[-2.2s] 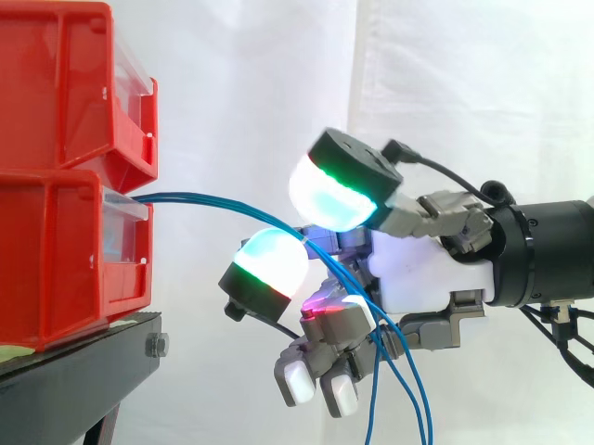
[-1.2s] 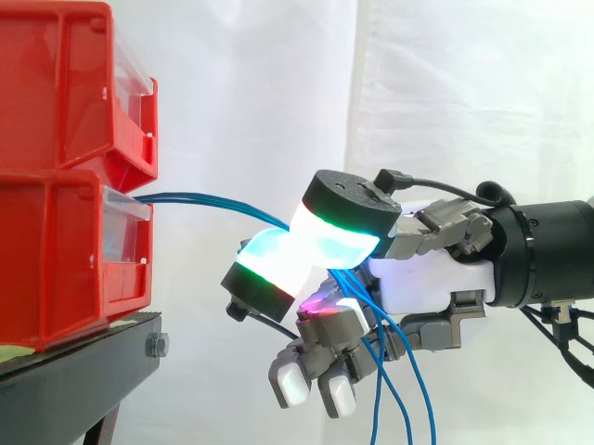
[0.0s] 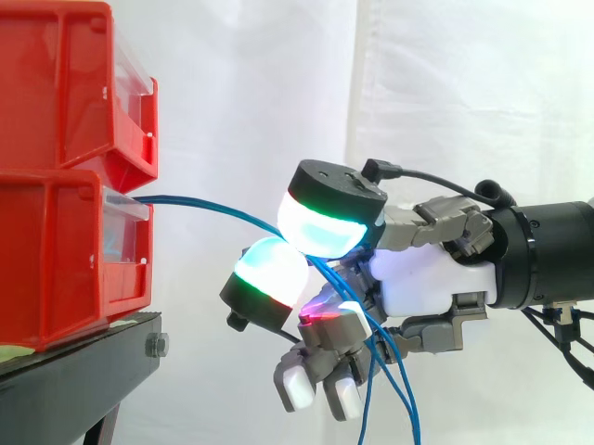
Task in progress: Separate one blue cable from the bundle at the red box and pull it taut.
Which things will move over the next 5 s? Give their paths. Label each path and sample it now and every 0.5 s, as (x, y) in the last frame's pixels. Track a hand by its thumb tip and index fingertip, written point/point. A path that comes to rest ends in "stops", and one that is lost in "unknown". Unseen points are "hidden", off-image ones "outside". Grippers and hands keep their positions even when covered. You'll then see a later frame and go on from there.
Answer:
single blue cable: (317, 261) (320, 257) (323, 254) (325, 252) (326, 253) (329, 254) (328, 252) stops
tied pair of blue cables: (309, 257) (312, 253) (315, 252) (317, 250) (319, 251) (322, 251) stops
five-fingered robot hand: (297, 244)/(290, 245) (300, 218)/(293, 245) (301, 225)/(297, 242) (302, 233)/(301, 240) (314, 240)/(303, 241) (335, 250)/(307, 244) (302, 221)/(300, 244) (314, 252)/(301, 238) (313, 234)/(300, 236) (299, 218)/(296, 233) (293, 223)/(294, 231)

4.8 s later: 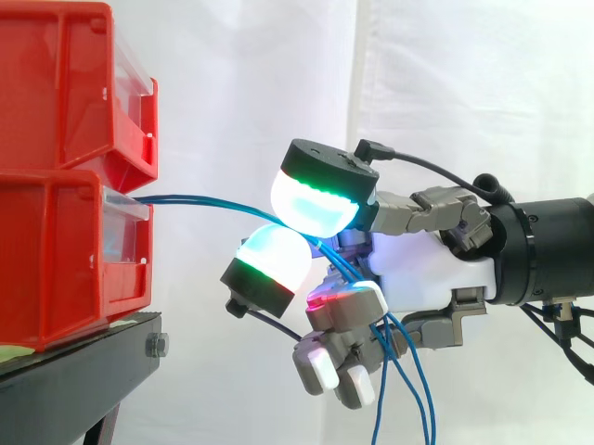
five-fingered robot hand: (292, 223)/(293, 232) (294, 223)/(295, 231) (295, 223)/(297, 230) (297, 222)/(299, 229) (303, 208)/(297, 230) (308, 199)/(296, 230) (310, 216)/(297, 228) (311, 233)/(299, 227) (305, 230)/(298, 227) (296, 222)/(297, 228) (296, 223)/(299, 230)

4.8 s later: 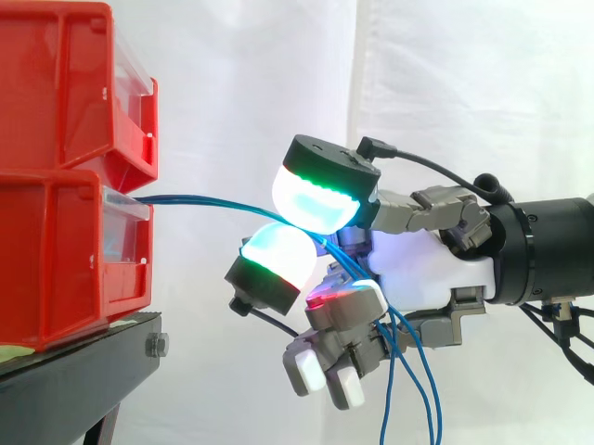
five-fingered robot hand: (293, 221)/(298, 230) (301, 226)/(301, 231) (323, 234)/(303, 229) (306, 227)/(299, 230) (309, 240)/(298, 229) (305, 221)/(299, 229) (299, 216)/(300, 231) (315, 248)/(300, 230) (319, 237)/(300, 230) (306, 219)/(300, 231) (296, 222)/(303, 236)

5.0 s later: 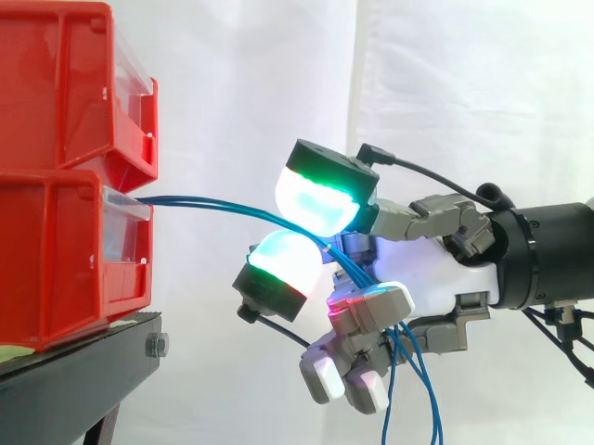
five-fingered robot hand: (296, 222)/(303, 236) (304, 224)/(307, 233) (304, 222)/(303, 231) (296, 217)/(300, 234) (290, 210)/(298, 235) (304, 226)/(295, 237) (300, 225)/(294, 234) (305, 223)/(293, 231) (305, 236)/(295, 231) (305, 220)/(293, 230) (312, 238)/(294, 228)

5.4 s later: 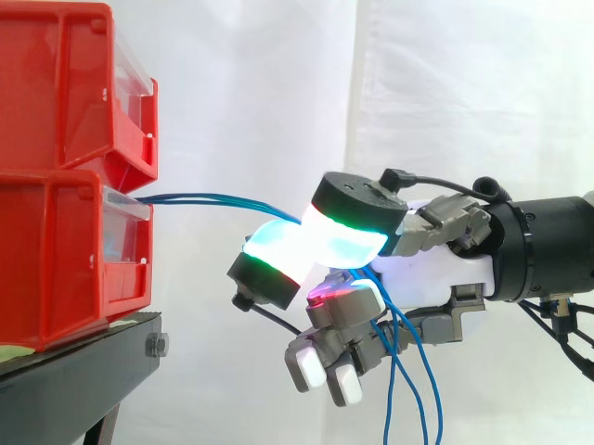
tied pair of blue cables: (324, 244) (320, 246) (318, 248) (320, 247) (325, 247) (328, 245) (320, 262) (302, 286) (299, 293) stops
five-fingered robot hand: (316, 252)/(295, 226) (305, 220)/(294, 231) (297, 228)/(295, 235) (313, 239)/(300, 231) (318, 234)/(301, 228) (305, 216)/(299, 228) (318, 245)/(300, 226) (323, 246)/(300, 223) (307, 214)/(298, 222) (297, 210)/(297, 219) (298, 211)/(297, 219)

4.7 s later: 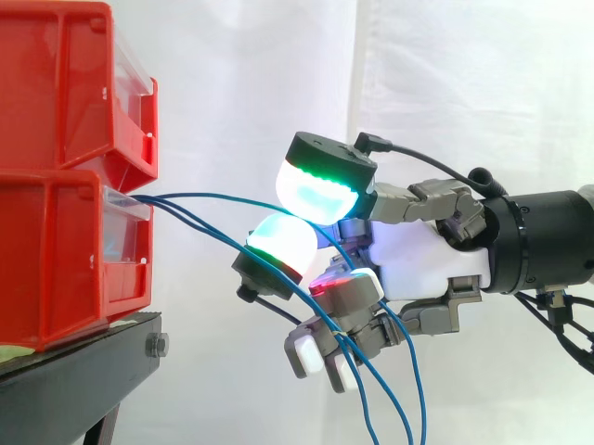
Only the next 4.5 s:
single blue cable: (329, 238) (338, 240) (346, 233) (369, 213) (348, 255) (409, 199) (399, 218) (389, 236) (383, 247) (383, 247)
tied pair of blue cables: (300, 293) (302, 293) (293, 300) (310, 291) (295, 311) (265, 314) (256, 314) (247, 313) (240, 312) (238, 312)
five-fingered robot hand: (298, 212)/(298, 220) (298, 210)/(297, 219) (323, 218)/(323, 224) (359, 206)/(354, 211) (390, 263)/(385, 269) (438, 204)/(432, 208) (443, 225)/(437, 229) (448, 246)/(442, 250) (451, 259)/(445, 263) (451, 259)/(445, 263)

